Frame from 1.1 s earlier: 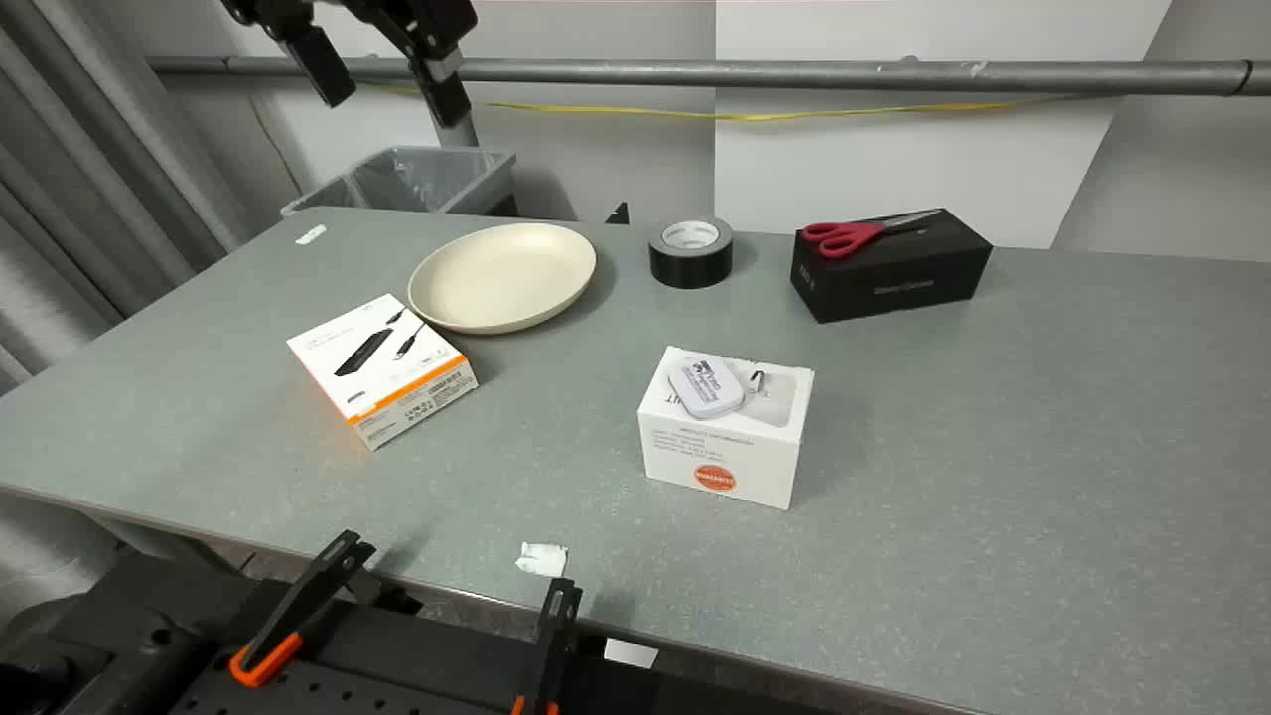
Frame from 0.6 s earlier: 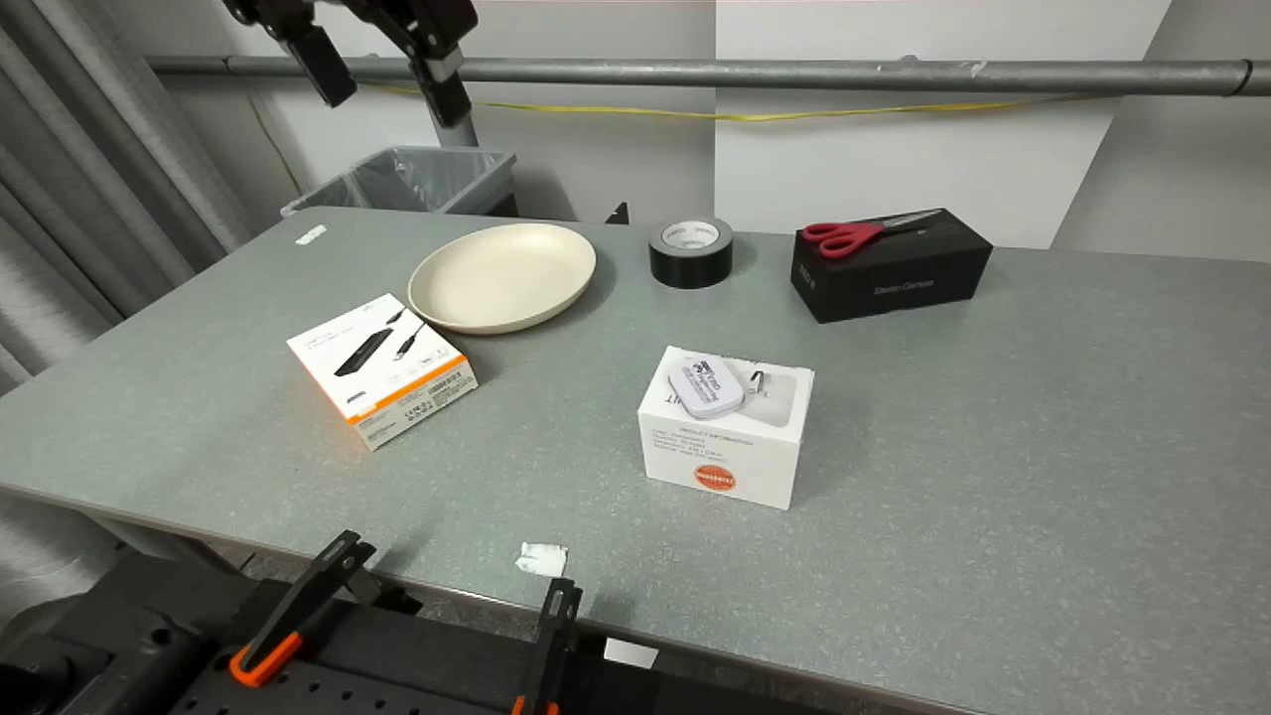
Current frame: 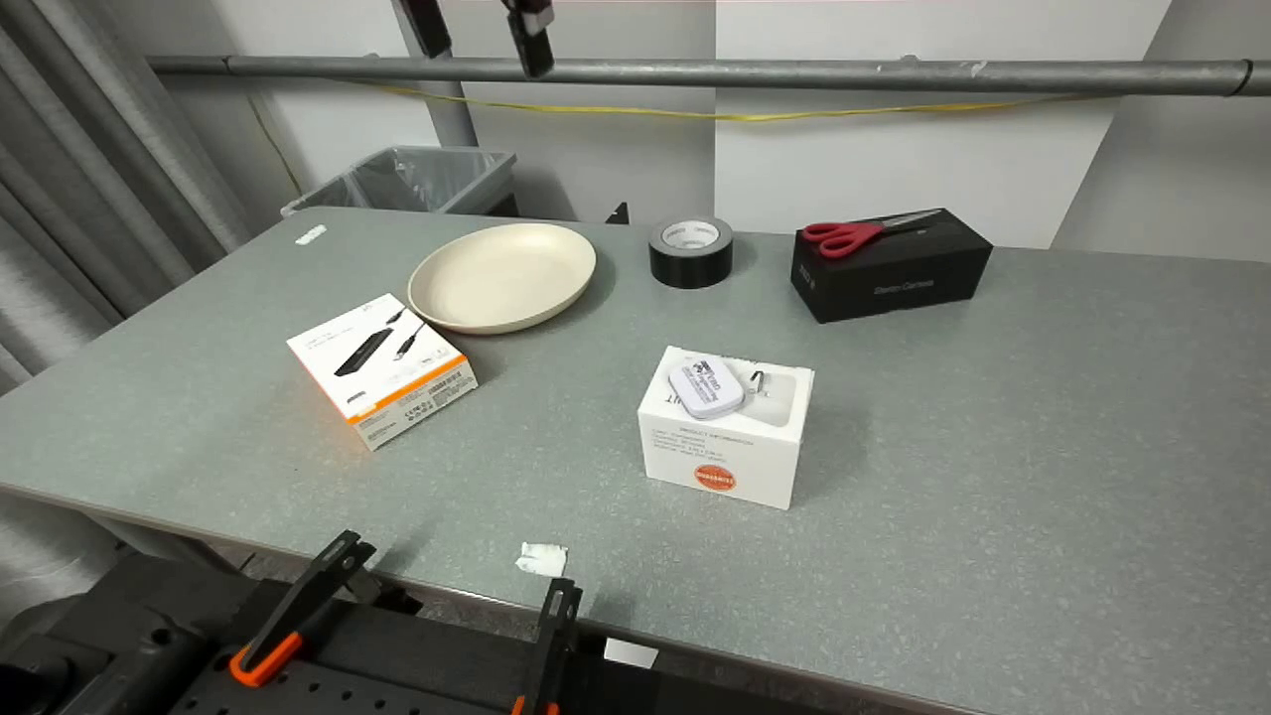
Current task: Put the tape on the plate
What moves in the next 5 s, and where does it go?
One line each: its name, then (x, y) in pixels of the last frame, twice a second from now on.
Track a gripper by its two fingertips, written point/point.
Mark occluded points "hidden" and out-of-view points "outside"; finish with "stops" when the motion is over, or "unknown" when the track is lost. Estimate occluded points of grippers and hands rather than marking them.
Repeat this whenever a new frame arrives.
black tape roll: (691, 252) (691, 252) (691, 252) (691, 252) (691, 252) (691, 252) (691, 252) (689, 247) (655, 214) (571, 189) (513, 253)
robot gripper: (439, 52)/(540, 71) (511, 76)/(598, 99) (552, 83)/(635, 99) (625, 152)/(691, 166) (637, 166)/(702, 178) (630, 193)/(689, 207) (633, 224)/(684, 238) (643, 238)/(672, 242) (617, 203)/(635, 206) (530, 183)/(548, 183) (468, 246)/(491, 246)

